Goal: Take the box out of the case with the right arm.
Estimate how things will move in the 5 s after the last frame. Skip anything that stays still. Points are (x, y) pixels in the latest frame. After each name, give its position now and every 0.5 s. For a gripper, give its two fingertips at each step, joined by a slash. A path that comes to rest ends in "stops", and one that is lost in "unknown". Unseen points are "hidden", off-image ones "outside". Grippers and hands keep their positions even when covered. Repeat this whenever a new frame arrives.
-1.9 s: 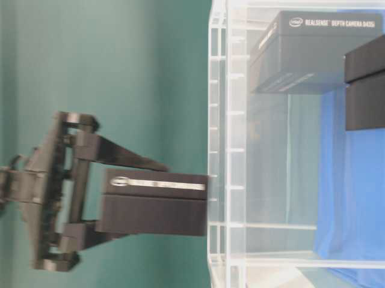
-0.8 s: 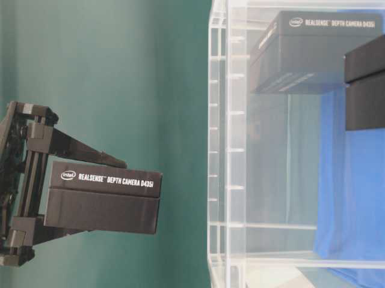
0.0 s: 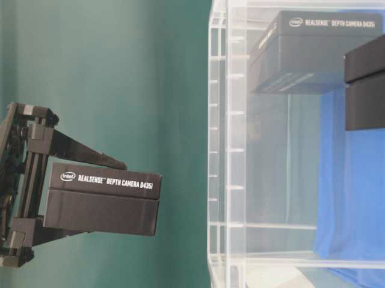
black RealSense camera box: (103, 199) (102, 199) (99, 204) (82, 223) (63, 243) (56, 252) (108, 259) (274, 273) (340, 260) (367, 256) (370, 258)
robot's right gripper: (108, 220)/(116, 167) (108, 220)/(117, 167) (106, 224)/(115, 170) (95, 240)/(106, 178) (56, 276)/(75, 187) outside/(65, 193) outside/(119, 204) outside/(255, 218) outside outside outside

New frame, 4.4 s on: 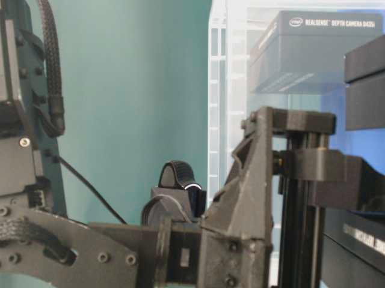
robot's right gripper: outside outside outside outside/(237, 185) (177, 259)/(186, 142) (129, 102)/outside outside outside outside outside outside

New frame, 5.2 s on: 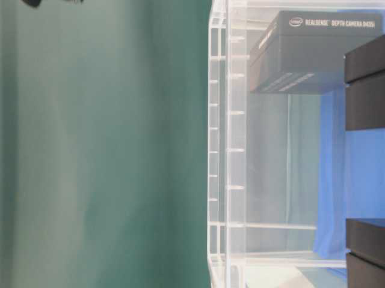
robot's right gripper: outside (160, 77)/(168, 13) (163, 97)/(170, 32) (164, 94)/(170, 29) (164, 94)/(170, 29) (164, 94)/(170, 28) (164, 94)/(170, 28) (164, 94)/(170, 29) (182, 84)/(184, 18) (222, 93)/(225, 27) (266, 97)/(267, 31)

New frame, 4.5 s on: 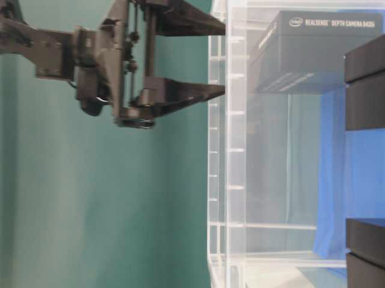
black RealSense camera box: (315, 53) (315, 53) (315, 53) (315, 53) (308, 57) (252, 54) (172, 44) (135, 38) (129, 37) (128, 35) (126, 33)
robot's right gripper: (222, 93)/(224, 27) (265, 97)/(267, 31) (282, 102)/(285, 34) (284, 94)/(286, 44) (278, 100)/(282, 50) (210, 89)/(213, 39) (131, 77)/(132, 26) (105, 70)/(105, 18) stops

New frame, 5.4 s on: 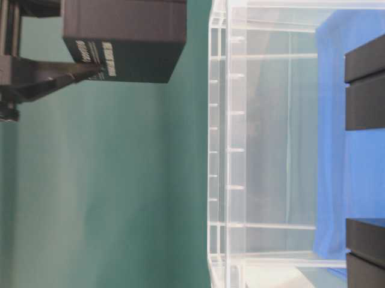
black RealSense camera box: (124, 31) (87, 6) (72, 0) (110, 0) (244, 0) (352, 0) (364, 0) (370, 0) stops
robot's right gripper: (96, 65)/(96, 7) (51, 23)/outside outside outside outside outside outside outside outside outside outside

